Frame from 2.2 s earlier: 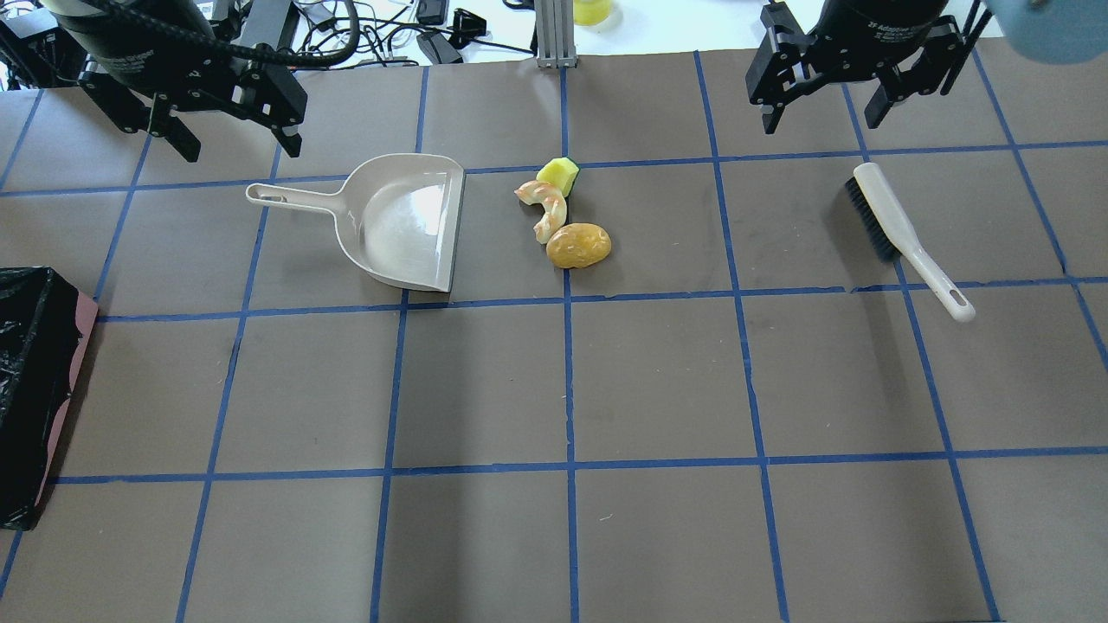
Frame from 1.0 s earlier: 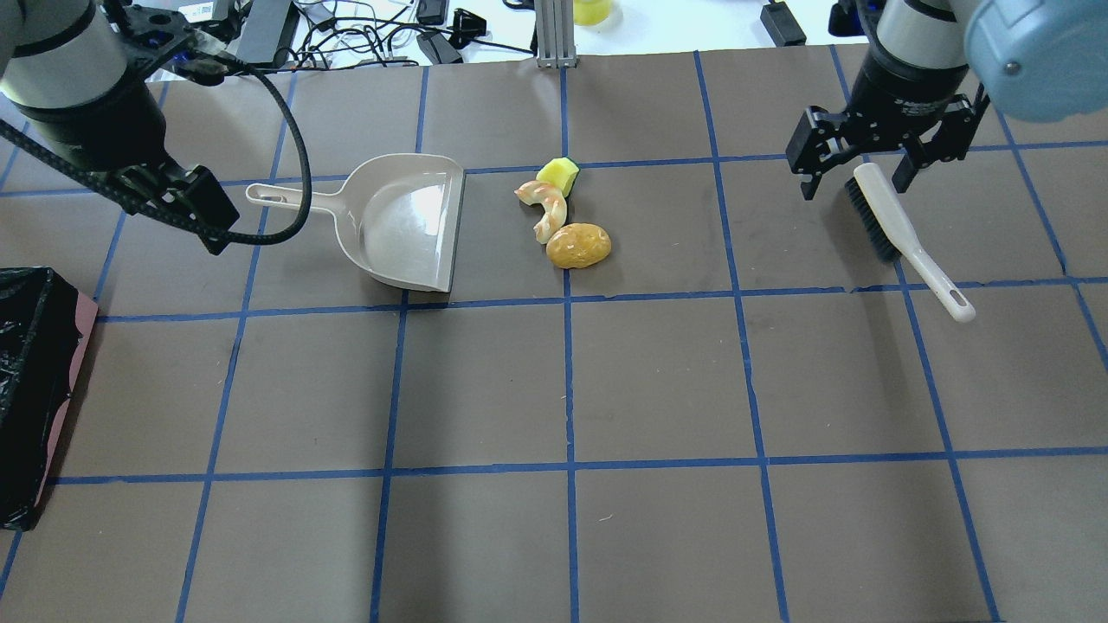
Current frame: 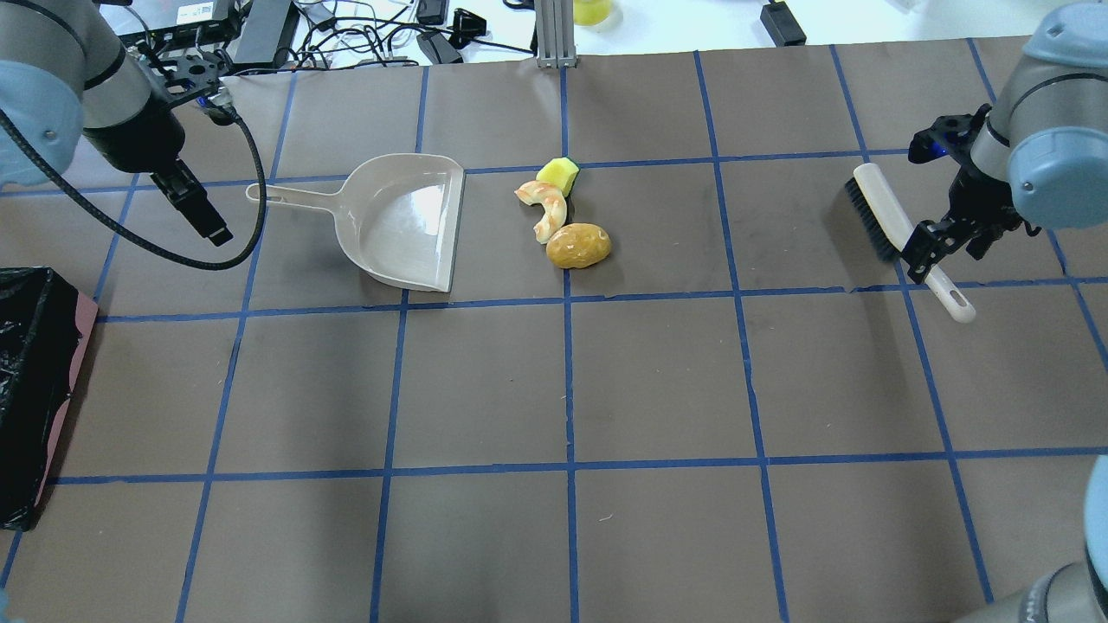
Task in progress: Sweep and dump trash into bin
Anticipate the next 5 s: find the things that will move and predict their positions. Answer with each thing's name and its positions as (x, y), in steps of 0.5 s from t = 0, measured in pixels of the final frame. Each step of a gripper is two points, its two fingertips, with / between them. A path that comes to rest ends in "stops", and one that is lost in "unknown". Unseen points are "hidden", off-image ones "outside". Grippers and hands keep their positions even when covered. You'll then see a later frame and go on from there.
white hand brush with black bristles: (900, 232) (900, 232) (900, 232) (900, 232) (901, 225) (902, 218) (877, 197) (802, 184) (681, 221) (603, 251) (573, 254)
robot's left gripper: (190, 200)/(225, 243) (240, 178)/(250, 229) (274, 161)/(267, 213) (295, 168)/(286, 218) (304, 187)/(295, 234) (303, 194)/(297, 229) (300, 200)/(298, 218) stops
robot's right gripper: (915, 275)/(972, 253) (917, 304)/(967, 283) (919, 308)/(965, 289) (928, 307)/(966, 292) (938, 303)/(959, 295) (943, 296)/(961, 290) (923, 267)/(943, 262) (820, 248)/(842, 244) (686, 291)/(708, 291) (592, 325)/(611, 330) (560, 325)/(578, 331)

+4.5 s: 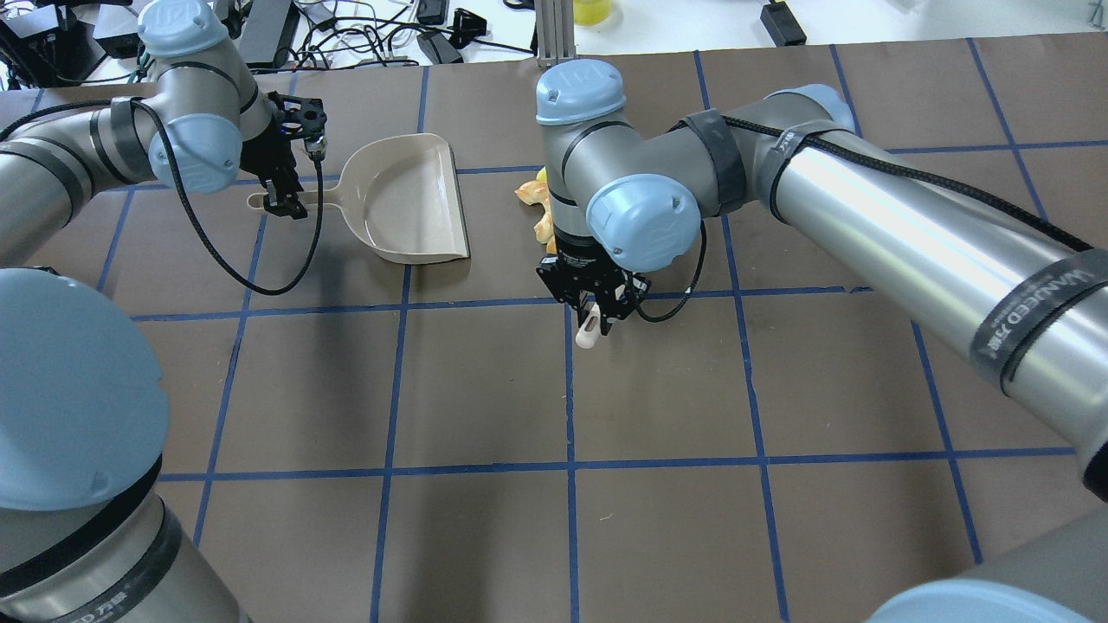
beige dustpan: (390, 199) (388, 202) (390, 202) (393, 202) (395, 202) (398, 202) (400, 202) (400, 203) (400, 204) (405, 188) (317, 195)
white hand brush with black bristles: (599, 253) (571, 254) (557, 244) (545, 232) (530, 222) (496, 226) (458, 229) (420, 226) (484, 180) (629, 134) (776, 157)
yellow and green sponge: (557, 175) hidden hidden hidden hidden hidden hidden hidden (431, 174) (433, 159) (346, 164)
curved croissant piece: (545, 208) hidden hidden hidden (496, 209) (456, 208) (424, 208) hidden (398, 195) (402, 183) (317, 191)
yellow-brown potato: (573, 244) hidden hidden hidden hidden hidden (443, 239) hidden (414, 231) (415, 217) (316, 230)
robot's left gripper: (301, 204)/(302, 220) (300, 202)/(301, 219) (302, 202)/(302, 219) (303, 203)/(303, 220) (308, 203)/(308, 220) (312, 204)/(312, 221) (313, 205)/(313, 221) (314, 204)/(314, 221) (314, 203)/(314, 220) (315, 196)/(316, 213) (231, 202)/(229, 219)
robot's right gripper: (588, 325)/(607, 330) (559, 325)/(576, 331) (544, 310)/(562, 315) (538, 300)/(556, 304) (535, 299)/(553, 299) (511, 303)/(530, 302) (456, 306)/(474, 305) (408, 305)/(427, 306) (481, 263)/(501, 265) (651, 218)/(673, 219) (849, 228)/(871, 227)

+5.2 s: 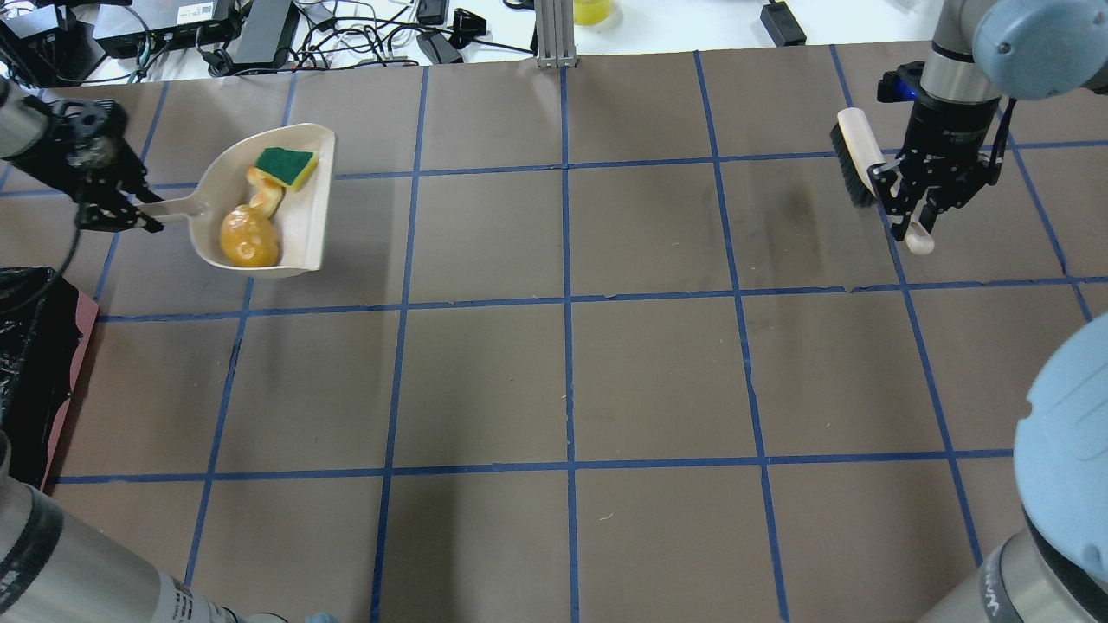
beige dustpan: (256, 201) (80, 244) hidden hidden hidden hidden hidden hidden hidden hidden hidden
white hand brush with black bristles: (874, 175) (900, 203) (897, 216) stops
yellow and green sponge: (286, 168) (118, 206) hidden hidden hidden hidden hidden hidden hidden hidden hidden
curved croissant piece: (258, 197) (88, 247) hidden hidden hidden hidden hidden hidden hidden hidden hidden
yellow-brown potato: (248, 239) (62, 286) hidden hidden hidden hidden hidden hidden hidden hidden hidden
robot's left gripper: (160, 215)/(155, 234) outside outside outside outside outside outside outside outside outside outside
robot's right gripper: (900, 238)/(921, 237) (932, 266)/(953, 263) (928, 280)/(947, 278) (923, 279)/(947, 276) (909, 273)/(964, 266) (943, 203)/(1023, 195) (973, 122)/(1077, 115) (779, 107)/(887, 110) (738, 108)/(839, 111) (741, 111)/(840, 109) (754, 111)/(851, 103)

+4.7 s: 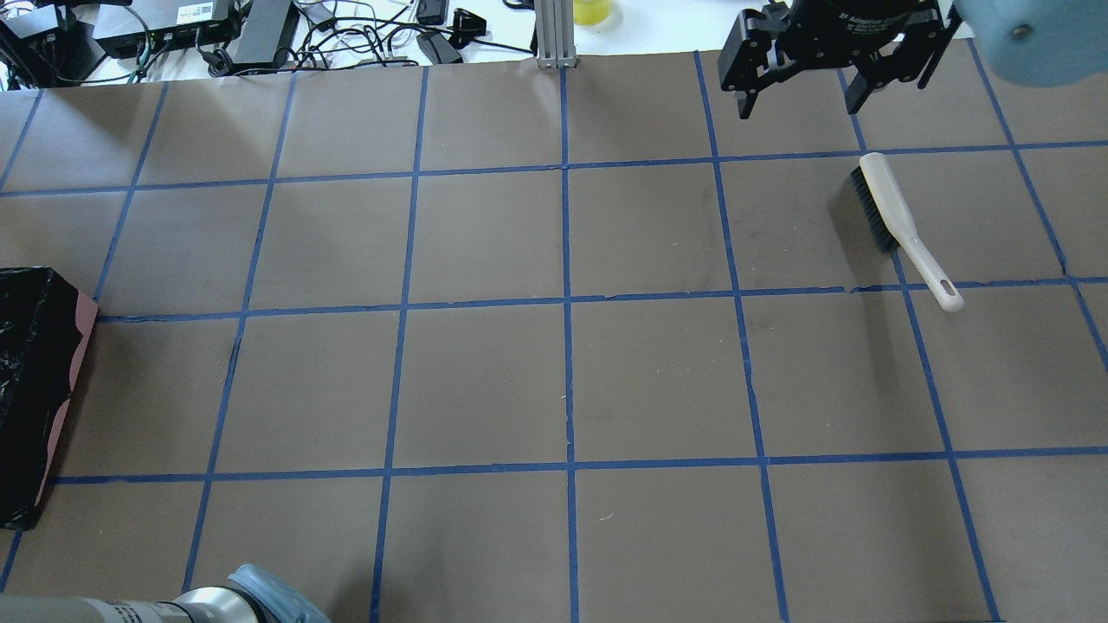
beige dustpan: hidden hidden (185, 180) (298, 175) (364, 184) (383, 199) (389, 214) (395, 227) stops
robot's left gripper: outside outside (86, 142)/(75, 166) (216, 159)/(209, 179) (283, 168)/(277, 185) (303, 188)/(298, 205) (309, 196)/(304, 212) (312, 195)/(304, 222) (321, 118)/(315, 159) (356, 68)/(371, 114) (334, 64)/(379, 103)

